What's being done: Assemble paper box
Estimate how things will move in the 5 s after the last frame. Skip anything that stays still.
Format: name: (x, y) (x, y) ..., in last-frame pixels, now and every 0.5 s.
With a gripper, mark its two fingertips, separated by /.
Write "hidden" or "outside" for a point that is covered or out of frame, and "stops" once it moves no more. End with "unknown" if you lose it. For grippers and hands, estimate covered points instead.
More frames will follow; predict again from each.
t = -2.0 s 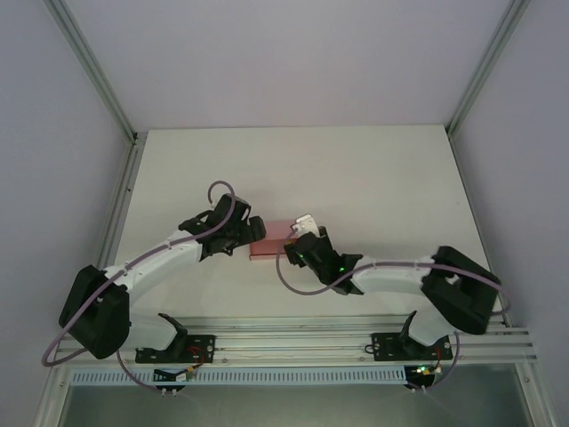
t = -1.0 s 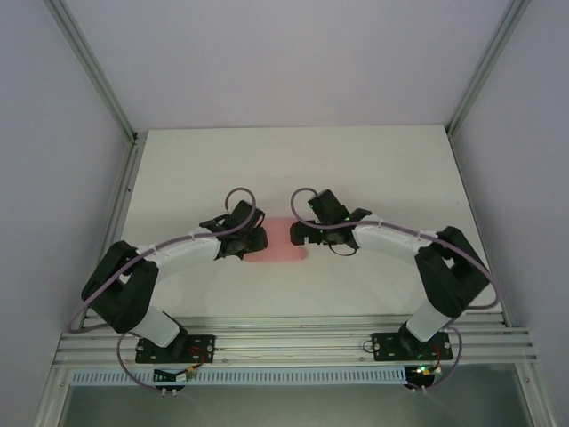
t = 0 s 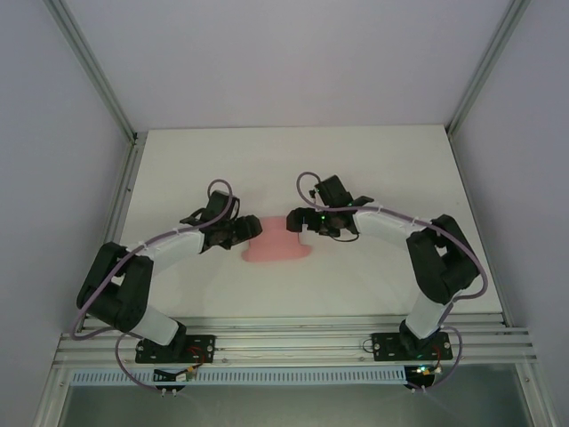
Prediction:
pink paper box: (275, 238) (276, 236) (275, 236) (275, 232) (284, 215) (295, 212) (298, 217) (301, 221) (300, 228) (296, 235) (295, 238)
robot's left gripper: (243, 231)/(259, 225) (250, 229)/(254, 227) (248, 230)/(250, 229) (248, 229)/(250, 228) (238, 195)/(262, 201) (266, 202)/(277, 236) (274, 208)/(278, 226) (279, 211)/(282, 226) (274, 226)/(277, 240) (276, 229)/(278, 241) (277, 231)/(278, 243)
robot's right gripper: (290, 223)/(316, 226) (287, 229)/(311, 234) (278, 224)/(298, 233) (280, 222)/(289, 229) (290, 212)/(295, 220) (308, 202)/(311, 214) (310, 208)/(314, 221) (311, 199)/(320, 228) (357, 187)/(377, 195) (330, 219)/(337, 210) (324, 226)/(330, 216)

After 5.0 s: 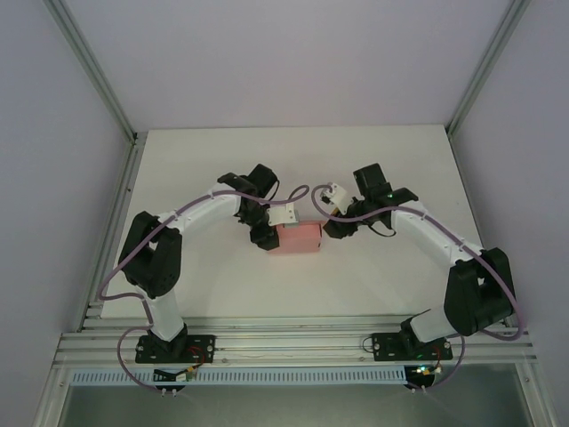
pink paper box: (295, 238) (294, 237) (295, 235) (297, 233) (299, 230) (296, 231) (293, 232) (286, 235) (284, 234) stops
robot's left gripper: (277, 231)/(278, 243) (277, 230)/(278, 242) (278, 229)/(279, 240) (278, 229)/(279, 240) (280, 226)/(282, 237) (279, 227)/(281, 238) (279, 221)/(283, 237) (263, 189)/(278, 214) (232, 208)/(256, 222) (250, 213)/(259, 219) (255, 215)/(258, 217)
robot's right gripper: (323, 226)/(330, 216) (321, 219)/(321, 218) (322, 221)/(324, 219) (324, 221)/(326, 218) (324, 215)/(324, 215) (319, 215)/(319, 215) (316, 217)/(316, 217) stops

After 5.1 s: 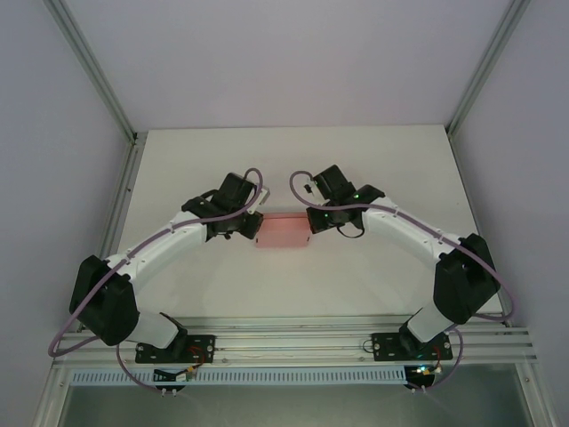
robot's left gripper: (256, 215)/(259, 217) (260, 217)/(260, 217) (260, 212)/(260, 212) (257, 214)/(257, 214) (257, 212)/(258, 212) (258, 216)/(258, 216) (257, 221)/(258, 221) (254, 227)/(266, 228) (236, 223)/(267, 218) (235, 239)/(258, 226) (247, 234)/(259, 225)
robot's right gripper: (311, 217)/(311, 217) (313, 218)/(313, 218) (309, 211)/(309, 211) (304, 209)/(304, 209) (304, 211)/(304, 211) (305, 216)/(305, 216) (305, 218)/(305, 218) (304, 221)/(304, 221) (302, 224)/(302, 224) (301, 225)/(301, 224) (293, 233)/(304, 229)

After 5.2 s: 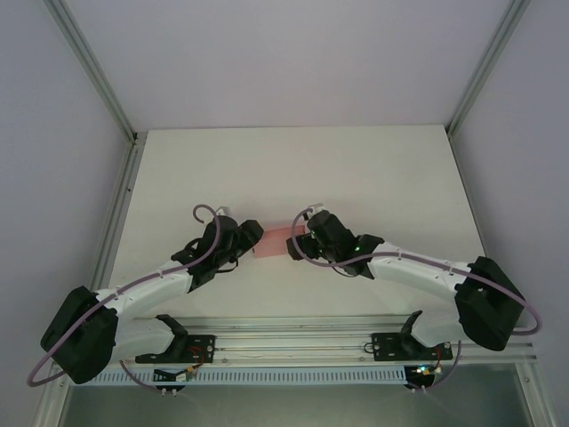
pink paper box: (279, 240) (279, 240) (279, 238) (278, 238) (280, 237) (281, 237) (281, 236) (284, 223) (300, 200) (307, 212) (307, 212)
robot's left gripper: (248, 233)/(259, 225) (249, 233)/(260, 225) (250, 234)/(257, 230) (252, 233)/(252, 233) (252, 231)/(255, 230) (251, 230)/(261, 227) (226, 208)/(256, 201) (182, 236)/(214, 224) (181, 238)/(213, 226) (182, 237)/(214, 224) (170, 219)/(201, 206)
robot's right gripper: (290, 240)/(315, 232) (289, 209)/(315, 209) (297, 221)/(303, 222) (300, 222)/(302, 222) (296, 222)/(304, 222) (284, 223)/(304, 202) (291, 234)/(295, 205) (293, 232)/(293, 219) (315, 206)/(318, 192) (300, 237)/(308, 206) (353, 192)/(383, 187)

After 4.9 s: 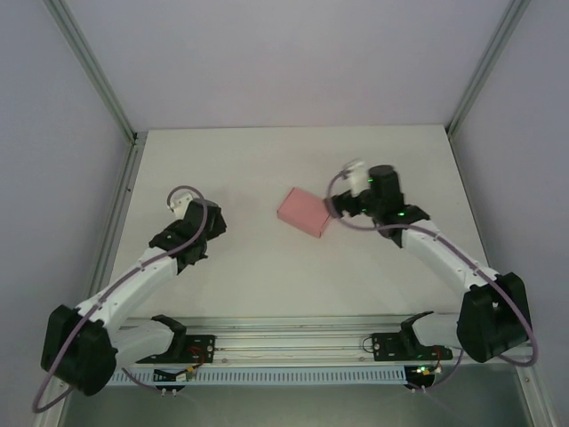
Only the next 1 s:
robot's left gripper: (179, 224)/(211, 212) (165, 214)/(195, 206) (172, 211)/(202, 205)
robot's right gripper: (329, 195)/(357, 180) (368, 215)/(397, 213) (375, 198)/(403, 200)

